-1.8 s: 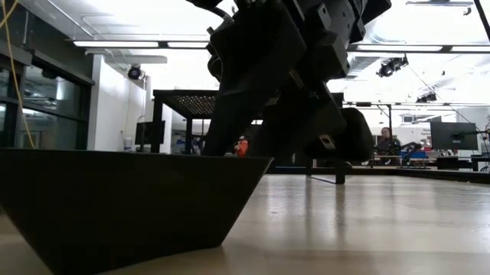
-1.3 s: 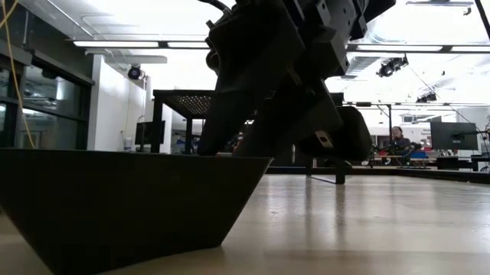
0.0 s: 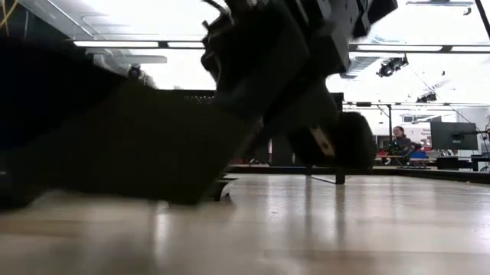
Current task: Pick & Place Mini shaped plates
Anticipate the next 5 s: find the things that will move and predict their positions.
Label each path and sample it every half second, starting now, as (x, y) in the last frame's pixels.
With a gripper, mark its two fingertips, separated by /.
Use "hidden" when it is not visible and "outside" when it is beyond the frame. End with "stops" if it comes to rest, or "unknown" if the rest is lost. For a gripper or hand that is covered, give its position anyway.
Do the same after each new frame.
black square dish: (115, 139) (201, 42) hidden (317, 0) (300, 35) (287, 72) (288, 84) (292, 90) stops
robot's right gripper: (205, 164)/(206, 164) (256, 48)/(256, 48) outside outside (314, 45)/(314, 45) (299, 81)/(299, 81) (298, 89)/(298, 89) (297, 92)/(298, 93) (296, 84)/(304, 90) (314, 55)/(321, 62) (350, 15)/(355, 25)

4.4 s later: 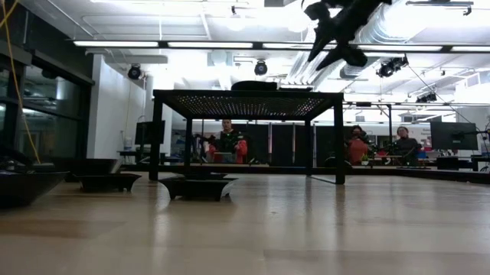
black footed mini plate: (198, 189) (198, 189) (198, 189) (198, 189) (198, 189) (198, 189) (200, 189) (203, 190) (229, 154) (271, 94) (313, 34)
robot's right gripper: (309, 62)/(316, 69) (342, 22)/(347, 32) outside/(368, 6) (328, 4)/(346, 21) (242, 102)/(269, 120) (224, 154)/(248, 168) (218, 179)/(242, 193) (232, 188)/(236, 190) (239, 145)/(239, 145) (306, 41)/(306, 41) (330, 37)/(330, 37)

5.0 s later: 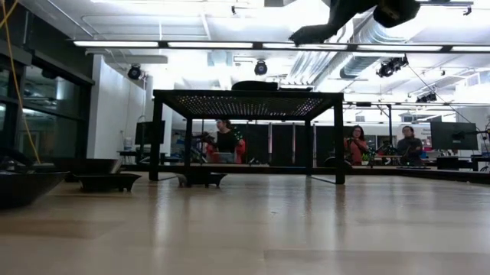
black footed mini plate: (313, 34) (310, 53) (309, 70) (305, 78) (296, 83) (293, 87) stops
robot's right gripper: (330, 37)/(330, 37) (322, 58)/(322, 58) (324, 69)/(324, 69) (316, 81)/(316, 81) (308, 82)/(308, 82) (301, 86)/(301, 86) (306, 87)/(306, 87) (304, 86)/(308, 88) (301, 85)/(307, 88) (300, 86)/(303, 87) (307, 79)/(314, 83)

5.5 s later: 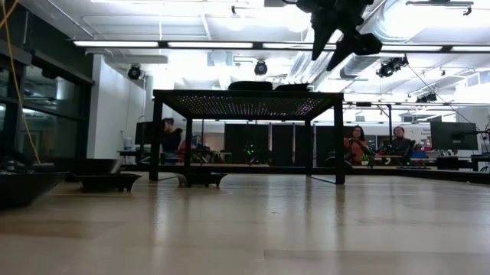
black shallow curved bowl: (9, 189) (9, 189) (9, 189) (9, 189) (9, 189) (9, 189) (9, 189) (10, 184) (15, 185) (17, 189) (23, 191)
robot's left gripper: outside outside outside (124, 31)/(129, 11) (97, 84)/(111, 69) (22, 139)/(49, 130) (0, 158)/(32, 150) outside/(20, 147) outside/(15, 169) outside/(15, 171) outside/(16, 183)
robot's right gripper: (315, 61)/(328, 70) (336, 34)/(348, 45) (348, 18)/(360, 31) outside/(365, 14) outside outside outside stops

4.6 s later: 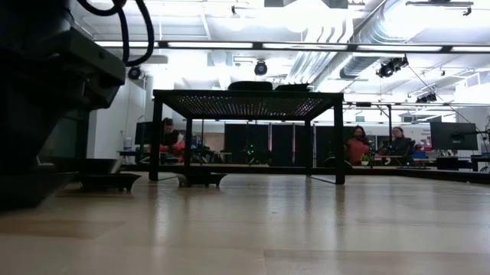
black shallow curved bowl: (17, 189) (24, 192) (12, 192) (31, 186) (163, 55) (236, 8) (245, 12) (248, 28) (247, 48) (245, 68) (244, 75)
robot's left gripper: outside/(17, 177) outside/(8, 183) outside (15, 153)/(15, 153) (145, 60)/(145, 60) (213, 18)/(213, 18) (222, 24)/(222, 24) (225, 36)/(225, 36) (224, 51)/(224, 51) (223, 69)/(223, 69) (224, 73)/(224, 73)

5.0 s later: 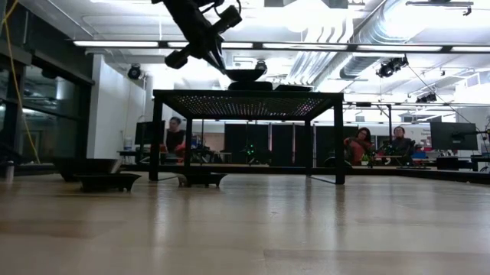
black shallow curved bowl: (244, 75) (247, 72) (248, 75) (248, 78) (249, 80) (249, 82) stops
robot's left gripper: (224, 73)/(224, 73) (227, 71)/(227, 71) (228, 76)/(228, 76) (228, 77)/(228, 77) (231, 82)/(231, 82) (230, 83)/(232, 81) (231, 81)/(238, 75) (218, 43)/(225, 36) outside (142, 1)/outside outside
robot's right gripper: outside outside outside outside outside outside outside outside outside outside outside/(277, 10)

